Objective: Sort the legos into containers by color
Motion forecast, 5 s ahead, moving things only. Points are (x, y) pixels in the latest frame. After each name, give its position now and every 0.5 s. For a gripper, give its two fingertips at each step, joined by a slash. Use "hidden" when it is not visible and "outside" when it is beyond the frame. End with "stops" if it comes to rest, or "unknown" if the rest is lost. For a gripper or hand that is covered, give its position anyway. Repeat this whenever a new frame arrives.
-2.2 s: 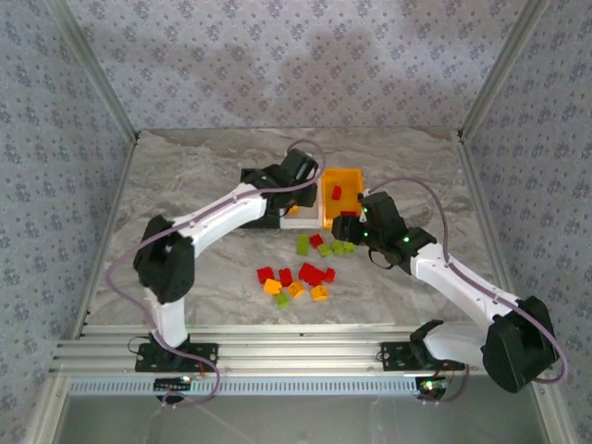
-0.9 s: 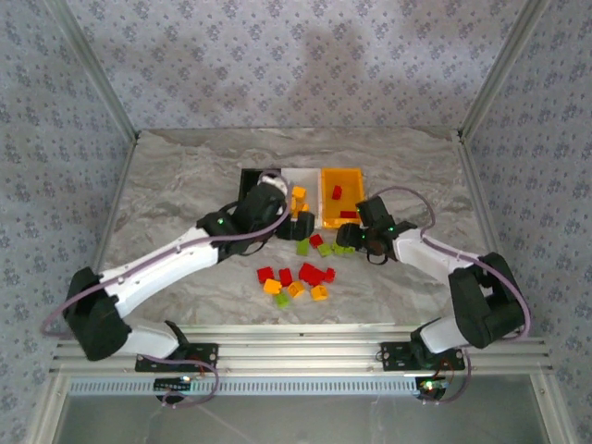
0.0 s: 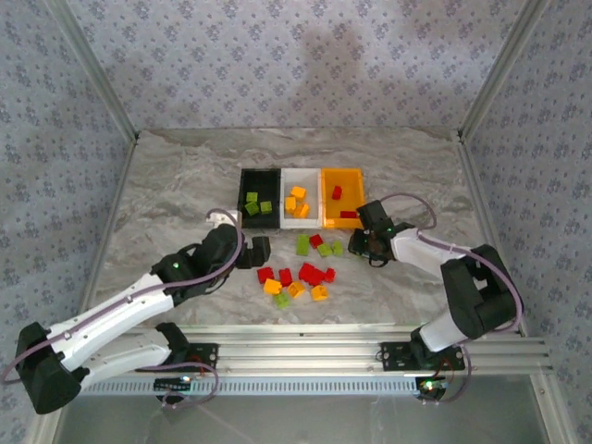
small green lego brick: (356, 252) hidden hidden hidden (268, 188) (268, 188) (268, 188) (268, 188) hidden hidden hidden
robot's left gripper: (229, 242)/(263, 241) (215, 253)/(249, 250) (211, 262)/(244, 257) (212, 265)/(245, 261) (246, 265)/(273, 264) (253, 271)/(271, 270) (255, 269)/(267, 268) (305, 205)/(316, 205) (334, 181)/(346, 182) (333, 178)/(362, 181) (280, 210)/(312, 214)
robot's right gripper: (355, 246)/(363, 249) (313, 217)/(322, 217) (255, 189)/(263, 188) (248, 184)/(265, 182) (293, 205)/(311, 204) (317, 213)/(335, 214) (327, 211)/(345, 213) (351, 226)/(369, 230) (356, 238)/(375, 243) (352, 241)/(372, 246) (326, 266)/(347, 266)

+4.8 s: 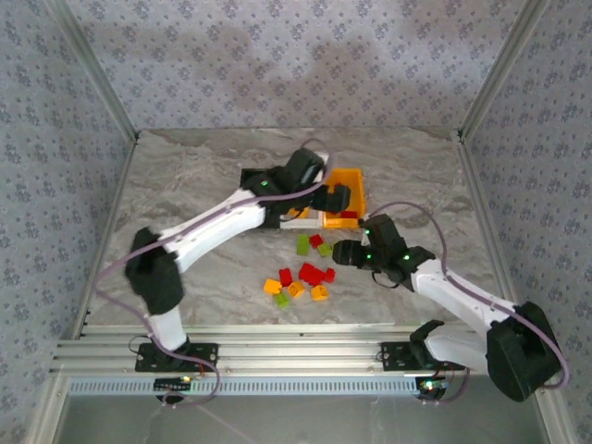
red lego brick: (329, 275) (337, 278) (344, 281) (348, 284) hidden hidden hidden (348, 194) stops
robot's left gripper: (311, 191)/(344, 196) (249, 239)/(282, 240) (241, 242)/(274, 241) (235, 247)/(268, 246) (231, 252)/(264, 249) (227, 259)/(260, 256) (237, 262)/(267, 262) (258, 278)/(285, 285) (263, 284)/(280, 289) (262, 263)/(275, 266) (292, 194)/(305, 195)
robot's right gripper: (336, 252)/(356, 255) (323, 267)/(340, 267) (343, 275)/(361, 276) (346, 280)/(356, 280) (340, 228)/(348, 229) (336, 192)/(347, 194) (334, 185)/(352, 188) (343, 209)/(361, 212) (348, 205)/(366, 209) (350, 206)/(368, 210) (356, 222)/(374, 226)

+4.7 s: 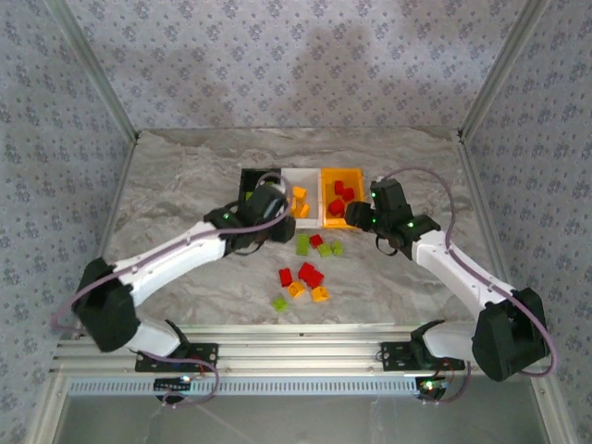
orange lego brick: (319, 294) (319, 294) (319, 294) hidden hidden hidden hidden (306, 197) stops
robot's left gripper: (275, 224)/(289, 226) (296, 188)/(309, 189) (297, 182)/(325, 183) (257, 213)/(289, 215) (223, 242)/(256, 239) (220, 247)/(253, 243) (218, 253)/(251, 249) (220, 259)/(252, 255) (240, 263)/(269, 264) (276, 268)/(298, 272) (278, 274)/(291, 276)
robot's right gripper: (351, 212)/(369, 216) (357, 223)/(375, 228) (330, 255)/(349, 254) (313, 293)/(332, 285) (316, 295)/(330, 288) (323, 290)/(334, 285) (301, 212)/(312, 210) (290, 187)/(308, 186) (301, 190)/(321, 190) (329, 216)/(349, 217) (339, 220)/(359, 221)

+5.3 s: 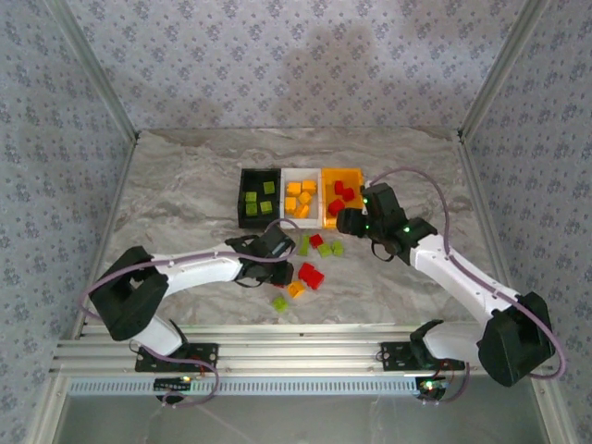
red lego brick: (280, 280) hidden hidden (345, 198) (345, 198) (345, 198) (345, 198) (345, 198) (345, 198) hidden hidden
small green lego brick: (279, 303) (279, 303) (279, 303) (279, 303) (279, 303) hidden hidden hidden hidden (257, 209) hidden
robot's left gripper: (277, 273)/(287, 275) (321, 210)/(330, 212) (337, 187)/(351, 190) (322, 192)/(348, 198) (244, 236)/(278, 238) (190, 248)/(226, 243) (186, 251)/(221, 245) (187, 251)/(222, 245) (199, 257)/(233, 251) (208, 258)/(241, 253) (257, 245)/(290, 249)
robot's right gripper: (342, 218)/(362, 220) (359, 229)/(379, 233) (363, 237)/(383, 242) (356, 240)/(376, 244) (313, 273)/(332, 268) (270, 308)/(287, 294) (276, 309)/(288, 297) (279, 284)/(286, 278) (254, 203)/(263, 200) (251, 189)/(268, 186) (296, 204)/(315, 202)

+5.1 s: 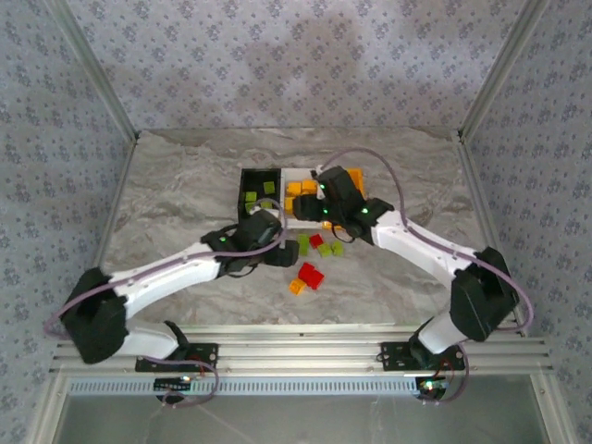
long green lego brick: (302, 244) hidden hidden hidden hidden hidden hidden (260, 192) stops
small green lego brick: (337, 248) (337, 248) (337, 248) (337, 248) (337, 248) (337, 248) hidden hidden hidden hidden (253, 200)
robot's left gripper: (258, 245)/(291, 249) (286, 244)/(307, 251) (291, 244)/(309, 251) (297, 245)/(306, 249) (272, 217)/(282, 219) (252, 189)/(268, 189) (255, 191)/(288, 191) (244, 238)/(277, 238) (233, 241)/(266, 240) (219, 253)/(253, 249) (217, 259)/(250, 256)
robot's right gripper: (297, 204)/(316, 203) (329, 215)/(349, 215) (339, 206)/(358, 208) (340, 210)/(360, 211) (342, 214)/(361, 216) (343, 221)/(363, 223) (336, 238)/(356, 239) (329, 243)/(346, 244) (335, 245)/(341, 245) (284, 209)/(290, 208) (245, 190)/(260, 187)

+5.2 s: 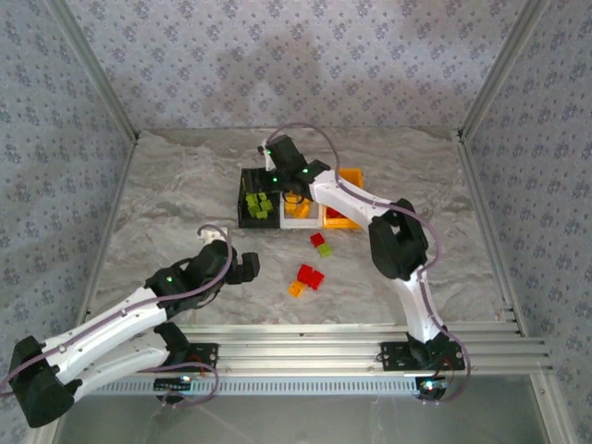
small green lego brick: (324, 250) (324, 250) hidden hidden hidden hidden (255, 206) stops
red lego brick: (304, 274) (304, 274) (304, 274) (304, 274) (304, 274) (304, 274) (304, 274) (302, 276) (301, 277) (296, 279) (290, 281)
robot's left gripper: (219, 260)/(252, 258) (246, 253)/(279, 255) (239, 257)/(272, 258) (233, 261)/(266, 260) (224, 262)/(257, 260) (216, 268)/(249, 265) (218, 268)/(251, 266) (262, 254)/(293, 260) (289, 253)/(315, 261) (273, 262)/(296, 270) (277, 267)/(303, 276)
robot's right gripper: (248, 183)/(265, 181) (297, 213)/(316, 211) (315, 251)/(334, 248) (322, 252)/(333, 249) (307, 244)/(316, 242) (251, 201)/(259, 199) (247, 184)/(264, 181) (295, 205)/(314, 203) (338, 217)/(358, 218) (342, 216)/(362, 218) (344, 216)/(363, 218)

